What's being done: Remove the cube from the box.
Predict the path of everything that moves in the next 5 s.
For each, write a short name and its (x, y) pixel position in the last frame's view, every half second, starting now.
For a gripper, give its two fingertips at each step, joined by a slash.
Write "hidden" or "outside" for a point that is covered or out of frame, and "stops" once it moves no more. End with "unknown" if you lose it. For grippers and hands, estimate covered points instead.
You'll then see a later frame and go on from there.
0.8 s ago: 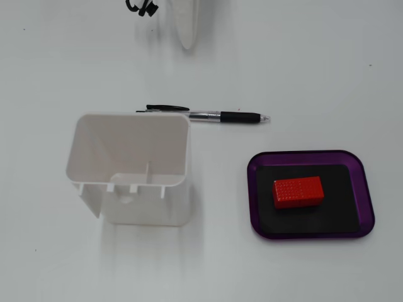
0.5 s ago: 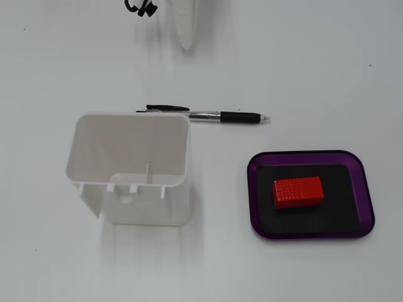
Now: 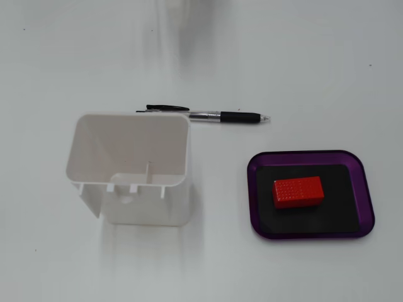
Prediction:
red block: (298, 193) (298, 193) (298, 193) (298, 193) (298, 193) (297, 188) (296, 184) (306, 148) (285, 67) (250, 24) (239, 46)
white robot gripper: (180, 26)/(182, 24) (253, 17)/(252, 14) (275, 109)/(271, 91) (298, 200)/(290, 169) (312, 209)/(300, 171) (306, 206)/(298, 174) (300, 203)/(296, 176) (309, 168)/(303, 141) (287, 87)/(283, 62) (253, 41)/(251, 18) (241, 62)/(239, 40)

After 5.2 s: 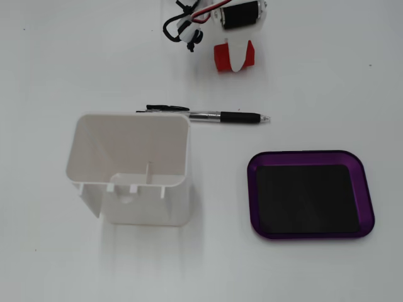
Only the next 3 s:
white robot gripper: (236, 72)/(234, 50) (234, 72)/(231, 49) (212, 53)/(212, 43) (190, 57)/(192, 48) (183, 59)/(185, 50) (187, 50)/(188, 46) (187, 50)/(188, 46)

